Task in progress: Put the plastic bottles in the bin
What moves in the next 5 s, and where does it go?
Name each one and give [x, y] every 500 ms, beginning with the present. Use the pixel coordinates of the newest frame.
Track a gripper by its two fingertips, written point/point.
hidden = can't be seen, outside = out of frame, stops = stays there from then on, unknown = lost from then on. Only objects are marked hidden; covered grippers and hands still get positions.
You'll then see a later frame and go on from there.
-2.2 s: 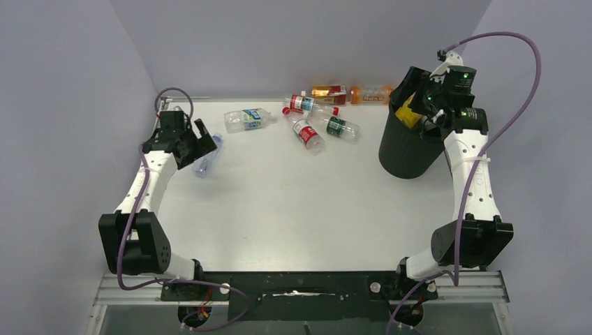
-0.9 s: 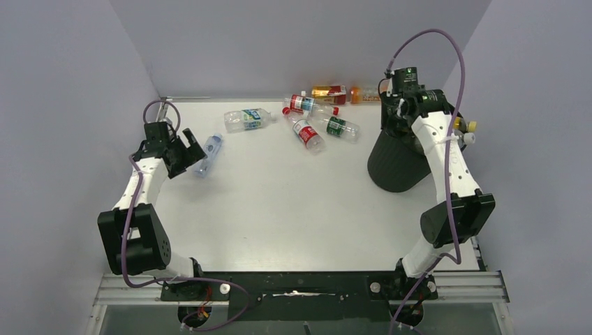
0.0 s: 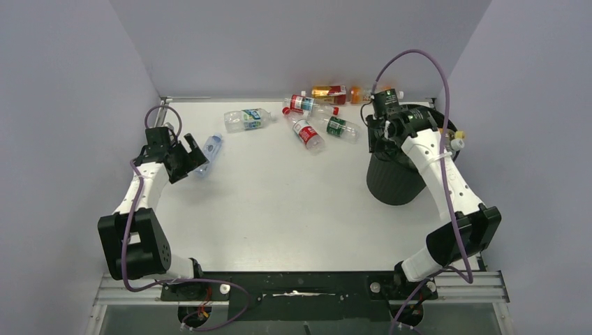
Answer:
black bin: [411, 154] [424, 159] stops
slim bluish clear bottle: [208, 155] [208, 155] [208, 155] [208, 155] [211, 154] [213, 153] [214, 153] [215, 151] [222, 148] [267, 124] [322, 98]
yellow bottle: [438, 142] [449, 151] [434, 154] stops
clear bottle with white cap: [438, 153] [447, 166] [431, 169] [426, 168] [426, 168] [426, 168] [426, 168] [426, 168] [426, 168] hidden hidden
robot's left gripper: [187, 174]/[206, 161] [186, 171]/[206, 159] [191, 174]/[210, 162] [190, 172]/[209, 161] [195, 171]/[215, 163] [201, 172]/[222, 166] [191, 163]/[214, 159] [205, 169]/[220, 167] [208, 164]/[221, 162] [255, 149]/[268, 149] [310, 128]/[323, 129]
robot's right gripper: [376, 150]/[380, 150] [393, 147]/[397, 147] [387, 147]/[418, 144] [382, 139]/[414, 136] [379, 127]/[412, 126] [375, 127]/[407, 126] [371, 129]/[403, 127] [371, 132]/[403, 131] [368, 140]/[400, 139] [356, 180]/[381, 178] [372, 155]/[399, 155]

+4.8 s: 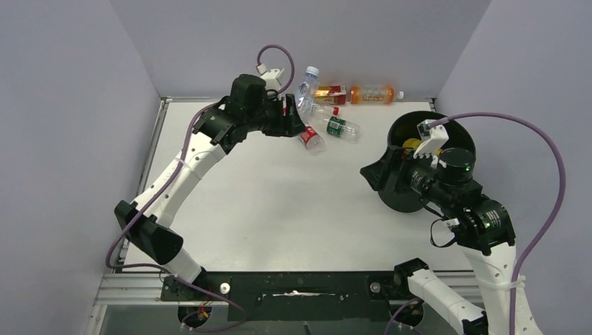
slim bluish clear bottle: [304, 97] [356, 101] [385, 115] [392, 124] [399, 129] [408, 125] [417, 129] [412, 147] [404, 157] stops
robot's left gripper: [291, 128]/[304, 129] [342, 127]/[354, 129] [370, 142]/[381, 147] [373, 156]/[383, 162] [375, 153]/[385, 160] [385, 142]/[396, 150] [350, 126]/[367, 133] [261, 90]/[281, 91] [241, 92]/[261, 98] [241, 100]/[258, 109] [240, 108]/[255, 116]
robot's right gripper: [362, 168]/[388, 166] [386, 136]/[417, 141] [382, 119]/[414, 126] [395, 108]/[420, 119] [396, 107]/[413, 116] [406, 107]/[419, 114] [427, 109]/[442, 117] [433, 109]/[454, 121] [431, 105]/[457, 119] [422, 106]/[448, 119] [414, 109]/[439, 122]

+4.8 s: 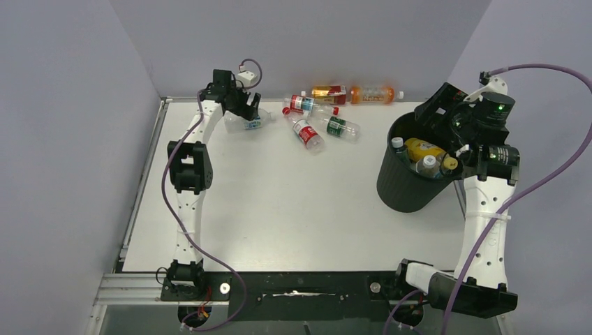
clear bottle with blue-green label: [248, 119] [249, 120] [252, 121] [266, 120] [326, 103] [375, 112] [386, 122] [390, 129] [394, 129] [409, 125] [424, 126]
robot's left gripper: [241, 107]/[257, 115] [240, 111]/[256, 119] [243, 132]/[257, 138] [255, 133]/[266, 138] [313, 112]/[325, 121] [365, 129]/[374, 138] [376, 131]/[385, 141] [376, 134]/[385, 144] [381, 137]/[390, 149] [345, 107]/[360, 118] [282, 95]/[300, 94]
robot's right gripper: [417, 109]/[442, 122] [408, 110]/[433, 122] [407, 113]/[431, 125] [408, 115]/[432, 126] [413, 110]/[439, 121] [398, 104]/[421, 113] [389, 105]/[408, 116] [391, 108]/[405, 118] [390, 107]/[402, 116] [417, 99]/[431, 108] [443, 94]/[461, 104]

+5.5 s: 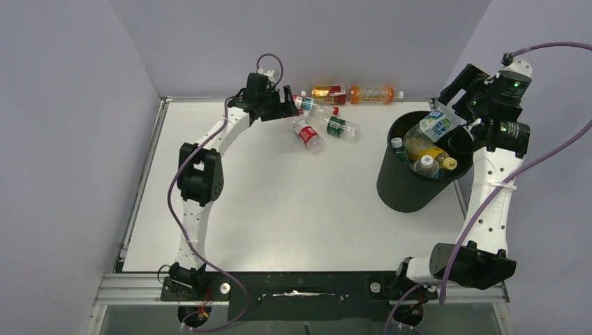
clear bottle with red label and red cap: [305, 131] [305, 131] [305, 131] [305, 131] [305, 132] [307, 134] [310, 139] [307, 142] [318, 134] [340, 144] [346, 158]
robot's left gripper: [280, 116]/[297, 113] [281, 120]/[298, 117] [284, 125]/[301, 119] [291, 129]/[307, 122] [288, 133]/[303, 127] [288, 135]/[305, 128] [301, 142]/[318, 133] [299, 152]/[308, 149] [313, 139]/[322, 142] [335, 158]/[342, 165] [340, 165]/[347, 172]
robot's right gripper: [445, 92]/[469, 106] [448, 92]/[472, 107] [437, 97]/[461, 111] [420, 126]/[442, 139] [413, 131]/[434, 143] [412, 131]/[433, 143] [410, 133]/[431, 144] [407, 136]/[428, 147] [383, 134]/[399, 144] [363, 125]/[377, 134] [349, 127]/[366, 134]

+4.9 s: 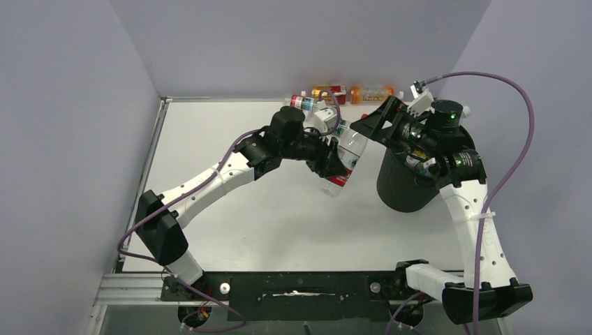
black bin: [424, 161] [424, 161] [424, 161] [424, 161] [424, 161] [424, 161] [424, 161] [421, 162] [418, 163] [404, 162] [386, 162]
slim bluish clear bottle: hidden hidden hidden hidden [402, 158] [402, 158] [402, 158] [400, 159] [397, 159] [383, 158] [364, 159]
clear bottle with blue-green label: [430, 130] [430, 130] [430, 130] [430, 130] [430, 130] [430, 130] [430, 130] [429, 132] [427, 133] [414, 128] [394, 129]
clear bottle with red label and red cap: [345, 157] [348, 161] [350, 160] [398, 134] [445, 142] hidden [479, 140] [470, 142] [457, 146] [442, 145] [416, 144]
yellow bottle: hidden hidden hidden [431, 157] [431, 157] [431, 157] [431, 157] [429, 159] [425, 159] [409, 156] [389, 155]
clear bottle with white cap: [420, 167] [420, 167] [420, 167] [420, 167] [420, 167] [420, 167] [420, 167] [416, 168] [412, 169] [397, 167] [377, 168]
robot's left gripper: [340, 164]/[347, 172] [343, 167]/[349, 175] [339, 162]/[348, 173] [305, 124]/[319, 135] [294, 131]/[307, 143] [291, 136]/[303, 148] [291, 136]/[303, 148] [291, 142]/[303, 153] stops
robot's right gripper: [351, 126]/[367, 134] [349, 131]/[369, 138] [349, 131]/[360, 135] [418, 96]/[430, 103] [489, 100]/[506, 112] [517, 103]/[533, 114] [519, 101]/[533, 113] [506, 95]/[520, 105] [477, 112]/[490, 121] [459, 114]/[472, 122] [428, 117]/[442, 124]

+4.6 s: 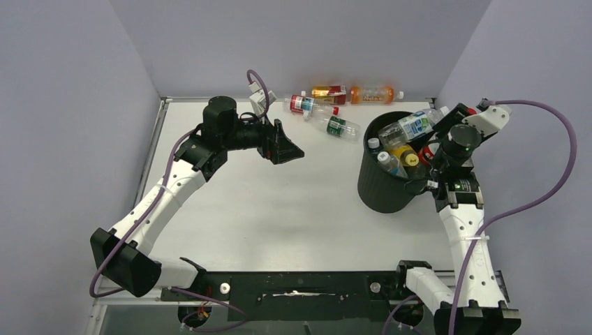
black bin: [399, 161] [382, 163] [378, 165] [377, 165] [377, 165] [377, 165] [377, 165] [376, 165] [343, 160] [300, 157] [261, 148]
slim bluish clear bottle: [378, 157] [359, 159] [353, 160] [352, 160] [352, 160] [352, 160] [352, 160] [351, 160] [318, 157] hidden hidden
clear bottle with blue-green label: [410, 127] [388, 130] [386, 129] [386, 129] [386, 129] [386, 129] [386, 129] [385, 129] [349, 127] [299, 123] [254, 115]
clear bottle with red label and red cap: [438, 144] [409, 144] hidden [394, 148] [394, 147] [394, 148] [394, 148] [393, 148] [359, 158] [320, 154] [275, 143]
yellow bottle: [404, 155] [384, 155] [373, 153] [373, 153] [373, 153] [373, 153] [373, 153] [372, 153] [341, 151] [300, 147] [257, 139]
clear bottle with white cap: [392, 167] [371, 168] [366, 170] [365, 170] [365, 170] [365, 170] [365, 170] [364, 170] [332, 167] [293, 163] [254, 155]
robot's left gripper: [292, 142]/[303, 152] [296, 144]/[308, 155] [301, 150]/[314, 161] [309, 157]/[323, 169] [313, 162]/[328, 175] [313, 165]/[329, 178] [311, 165]/[327, 177] [308, 164]/[324, 176] [300, 162]/[318, 174] [272, 148]/[292, 160] [244, 144]/[269, 152]
robot's right gripper: [451, 117]/[464, 125] [418, 117]/[432, 123] [385, 121]/[407, 125] [382, 129]/[415, 132] [410, 101]/[445, 113] [444, 116]/[470, 131] [426, 146]/[442, 156] [415, 155]/[422, 159] [380, 149]/[384, 151] [329, 136]/[333, 137] [285, 124]/[290, 125]

